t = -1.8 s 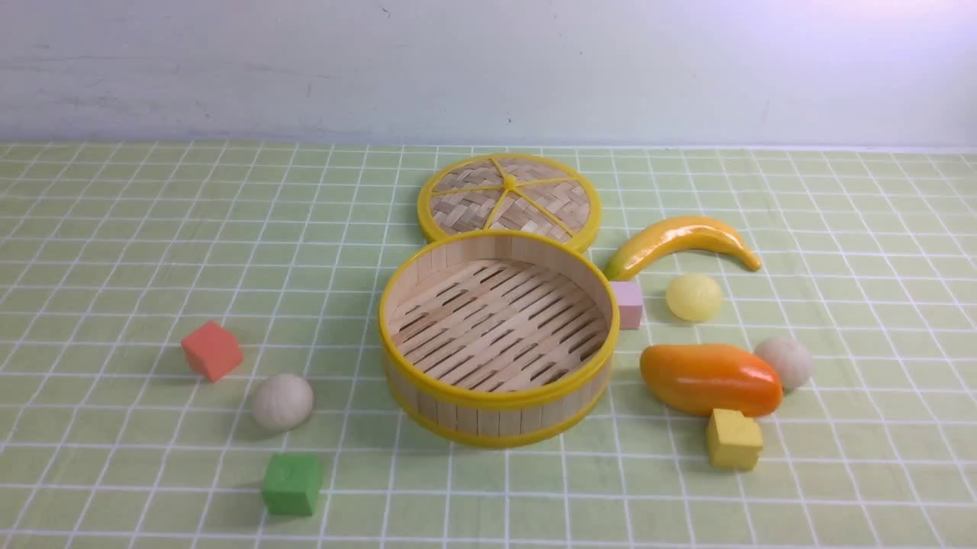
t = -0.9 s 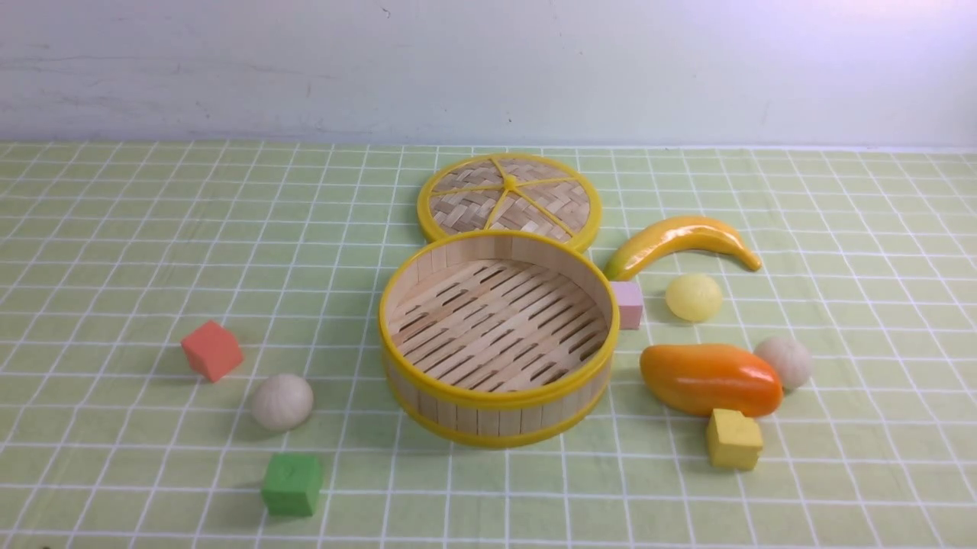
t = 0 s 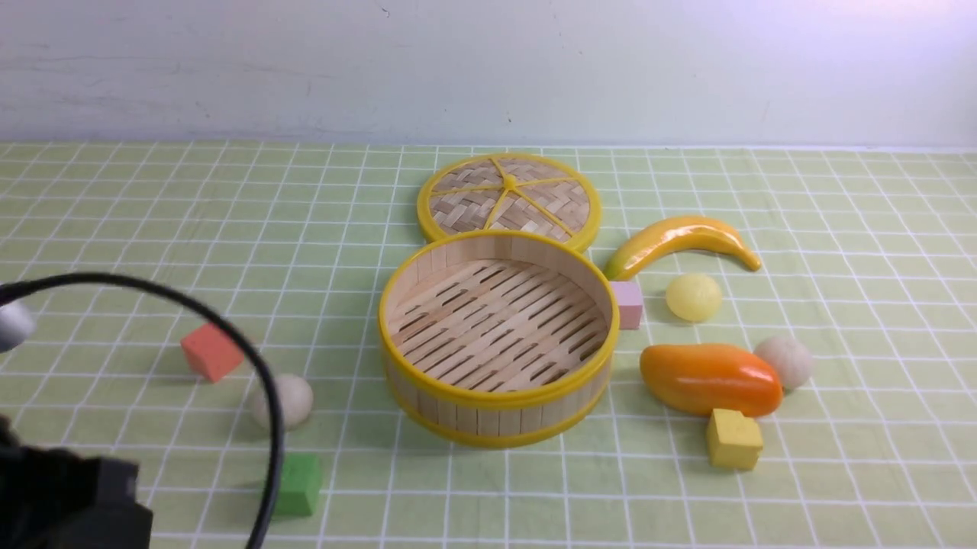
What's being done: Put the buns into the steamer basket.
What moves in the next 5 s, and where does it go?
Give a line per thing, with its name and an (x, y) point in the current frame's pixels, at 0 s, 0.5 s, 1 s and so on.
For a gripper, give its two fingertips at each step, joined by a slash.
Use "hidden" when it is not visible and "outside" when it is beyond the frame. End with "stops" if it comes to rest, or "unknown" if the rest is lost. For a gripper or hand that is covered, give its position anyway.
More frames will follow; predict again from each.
white bun: (282, 401) (282, 401) (281, 401) (289, 381) (301, 348) (426, 359) (486, 369) stops
robot's left gripper: (128, 538)/(128, 538) (269, 432)/(269, 432) (243, 395)/(261, 395) (262, 394)/(296, 396) (277, 377)/(277, 377) (472, 318)/(473, 318) (457, 333)/(503, 349) (414, 238)/(414, 238) (242, 460)/(242, 460) (199, 492)/(199, 492) (198, 493)/(198, 493)
robot's right gripper: outside outside outside outside outside outside outside outside outside (941, 375)/(967, 378) (794, 323)/(819, 323)

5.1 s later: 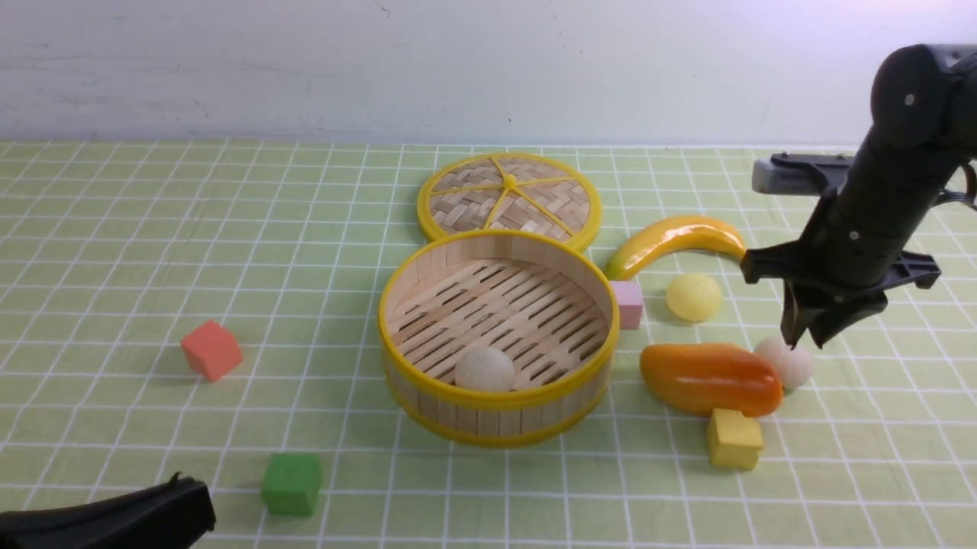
white bun: (783, 363) (783, 363) (788, 364) (757, 343) (595, 282) (539, 328) stops
yellow bun: (693, 297) (693, 297) (693, 297) (693, 297) (693, 297) (693, 297) (693, 297) (693, 297) (693, 297) (694, 296) (666, 281)
robot's right gripper: (784, 333)/(812, 334) (767, 336)/(796, 337) (776, 349)/(801, 350) (799, 319)/(801, 319) (578, 263)/(581, 262) (542, 324)/(551, 321) (602, 211)/(658, 185) (702, 263)/(733, 262) (682, 280)/(711, 280) (681, 288)/(702, 288) (703, 274)/(705, 274)

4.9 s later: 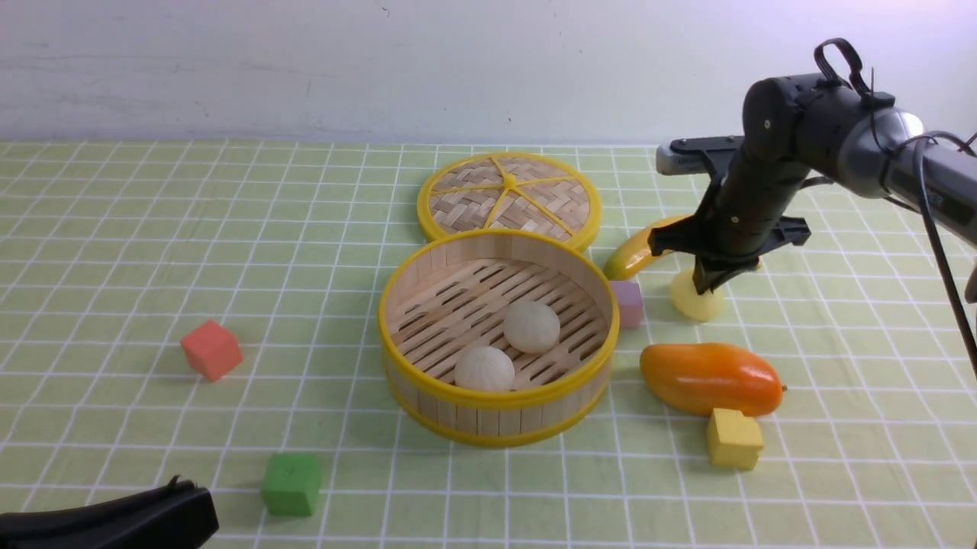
yellow bun: (698, 294) (537, 229) (447, 323) stops
robot's left gripper: (198, 504)/(207, 509) (196, 499)/(206, 505) (195, 497)/(206, 504) (149, 512)/(160, 522) outside outside outside outside outside outside outside
robot's right gripper: (701, 283)/(703, 283) (551, 211)/(554, 211) (446, 314)/(457, 309) (497, 226)/(537, 211) (723, 399)/(723, 399) (778, 408)/(779, 407) outside outside stops

